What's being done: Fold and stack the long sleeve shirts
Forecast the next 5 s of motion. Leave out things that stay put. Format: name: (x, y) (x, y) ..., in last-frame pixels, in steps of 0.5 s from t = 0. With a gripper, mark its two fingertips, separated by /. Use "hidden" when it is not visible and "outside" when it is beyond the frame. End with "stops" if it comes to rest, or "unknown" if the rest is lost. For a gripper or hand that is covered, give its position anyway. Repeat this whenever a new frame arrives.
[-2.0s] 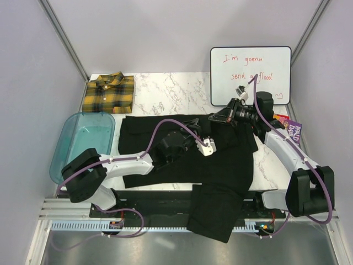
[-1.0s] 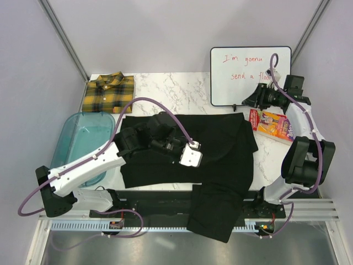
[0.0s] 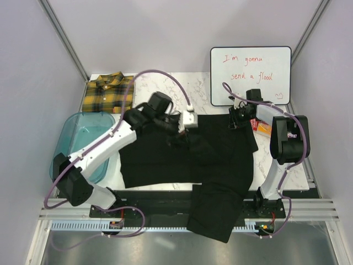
robot's left gripper: (190, 141)/(190, 141) (152, 125)/(152, 125) (146, 127)/(146, 127) (141, 131)/(141, 131) (139, 131)/(140, 131) (133, 124)/(138, 126) (139, 125)/(145, 129) (138, 137)/(143, 141) (145, 121)/(150, 126) (145, 126)/(150, 130) (145, 126)/(151, 130)
robot's right gripper: (229, 128)/(232, 127) (225, 118)/(231, 115) (225, 121)/(231, 119) (227, 122)/(233, 119) (228, 121)/(234, 118) (228, 119)/(234, 117) (226, 119)/(231, 116) (229, 131)/(233, 128) (225, 110)/(231, 107) (225, 117)/(229, 115) (232, 124)/(232, 124)

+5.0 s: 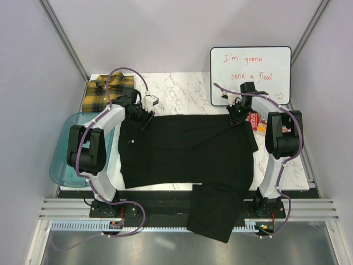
robot's left gripper: (145, 126)/(151, 130) (142, 120)/(148, 125) (135, 124)/(141, 129) (137, 128)/(137, 128) (139, 123)/(139, 123) (143, 123)/(143, 123) stops
robot's right gripper: (232, 124)/(232, 124) (227, 118)/(232, 115) (227, 119)/(232, 116) (230, 120)/(234, 117) (234, 120)/(238, 118) (226, 119)/(231, 115) (222, 118)/(227, 115) (222, 120)/(225, 119) (226, 122)/(226, 122) (220, 118)/(224, 115) (221, 121)/(223, 118)

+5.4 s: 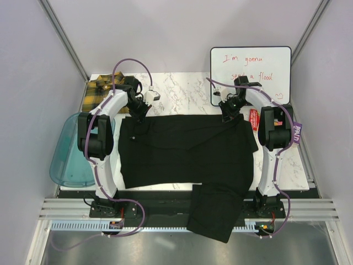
black long sleeve shirt: (193, 162) (193, 162) (193, 162) (193, 161) (191, 157) (191, 155) stops
robot's left gripper: (144, 122)/(144, 122) (144, 123)/(144, 123) (143, 123)/(143, 123) (142, 133)/(145, 136) (141, 135)/(143, 136) (140, 132)/(145, 136) (136, 159)/(140, 164) (134, 159)/(138, 165) (134, 162)/(136, 167) (130, 173)/(130, 176) (127, 175)/(127, 175)
robot's right gripper: (223, 122)/(223, 121) (228, 122)/(228, 122) (228, 124)/(231, 121) (226, 122)/(230, 118) (222, 129)/(227, 126) (229, 130)/(234, 124) (232, 184)/(231, 176) (233, 187)/(234, 180) (233, 182)/(233, 182) (231, 176)/(231, 176) (231, 175)/(231, 175)

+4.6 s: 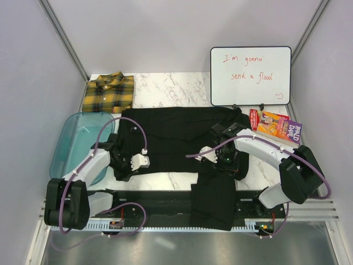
black long sleeve shirt: (191, 153) (190, 152) (190, 150) (190, 149) (190, 148) (190, 143) (190, 141) stops
robot's left gripper: (128, 176)/(128, 180) (127, 175)/(127, 175) (129, 158)/(129, 161) (126, 171)/(126, 177) (126, 173)/(126, 173) (127, 148)/(127, 148) (126, 137)/(126, 137) (125, 136)/(126, 137) (129, 131)/(132, 137) (132, 144)/(135, 148) (133, 145)/(137, 151)
robot's right gripper: (231, 176)/(231, 176) (231, 171)/(231, 171) (228, 151)/(228, 151) (228, 152)/(228, 152) (228, 152)/(228, 152) (228, 132)/(228, 132) (223, 117)/(223, 117) (223, 118)/(224, 110) (241, 129)/(244, 127) (241, 150)/(243, 148) (241, 149)/(244, 146)

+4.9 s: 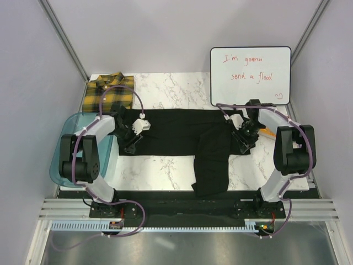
black long sleeve shirt: (190, 140) (190, 140) (189, 137) (188, 135) (187, 133) (187, 133) stops
robot's left gripper: (131, 147)/(135, 152) (179, 168)/(176, 185) (200, 185)/(194, 201) (203, 186)/(203, 186) (198, 128)/(199, 129) (172, 130)/(178, 131) (166, 137)/(170, 139) (164, 135)/(169, 138) (158, 126)/(164, 130) (153, 113)/(162, 120) (142, 111)/(153, 115)
robot's right gripper: (242, 152)/(245, 149) (232, 139)/(236, 135) (230, 133)/(235, 130) (231, 133)/(235, 130) (227, 119)/(236, 111) (213, 130)/(219, 120) (203, 138)/(203, 123) (204, 132)/(204, 128) (208, 97)/(208, 97) (217, 57)/(217, 57) (195, 78)/(195, 78)

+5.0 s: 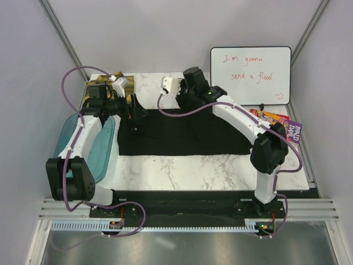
robot's left gripper: (137, 111)/(148, 113) (131, 118)/(141, 117) (130, 123)/(140, 121) (143, 133)/(151, 129) (155, 103)/(161, 103) (159, 112)/(165, 114) (157, 111)/(166, 112) (168, 112)/(169, 112) (165, 124)/(165, 124) (153, 137)/(153, 137) (144, 134)/(144, 134)
robot's right gripper: (189, 86)/(189, 86) (176, 115)/(176, 115) (160, 125)/(165, 121) (191, 105)/(200, 99) (205, 112)/(210, 109) (206, 115)/(212, 112) (206, 116)/(212, 113) (207, 115)/(213, 112) (210, 115)/(216, 112) (216, 117)/(222, 114) (218, 128)/(220, 126)

